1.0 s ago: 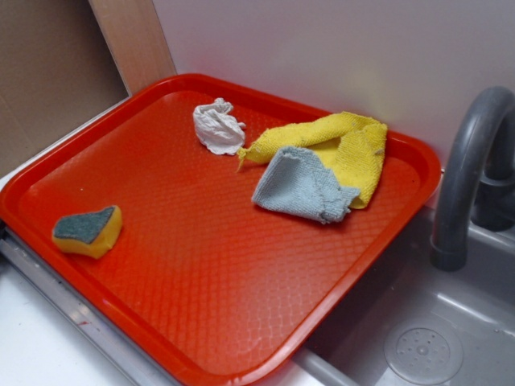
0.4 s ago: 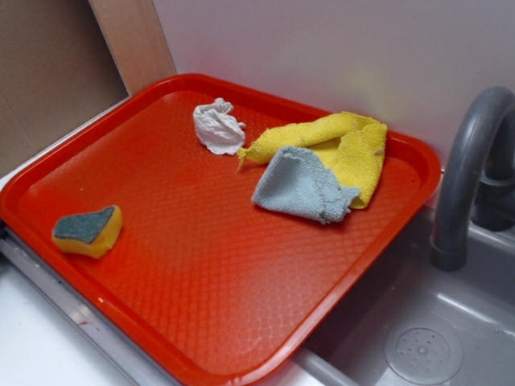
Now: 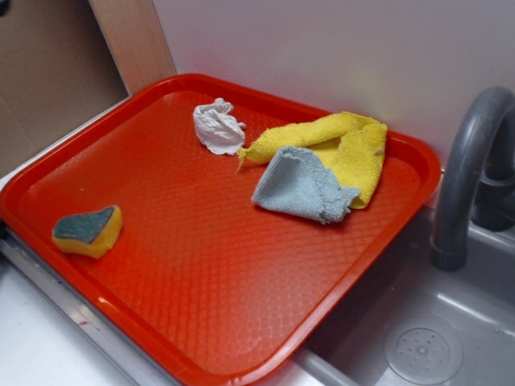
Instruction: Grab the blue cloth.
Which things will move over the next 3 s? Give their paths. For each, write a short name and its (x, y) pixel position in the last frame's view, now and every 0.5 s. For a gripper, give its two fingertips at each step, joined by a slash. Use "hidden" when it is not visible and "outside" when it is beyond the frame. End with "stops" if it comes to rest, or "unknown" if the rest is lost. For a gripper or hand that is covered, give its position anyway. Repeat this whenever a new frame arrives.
blue cloth: (303, 186) (303, 186) (303, 186) (293, 179) (274, 167) (256, 155) (245, 148)
robot's right gripper: outside (144, 19)/(138, 48) (244, 92)/(239, 126) (295, 149)/(290, 188) (303, 178)/(298, 207) (297, 191)/(297, 206) (189, 64)/(196, 73)

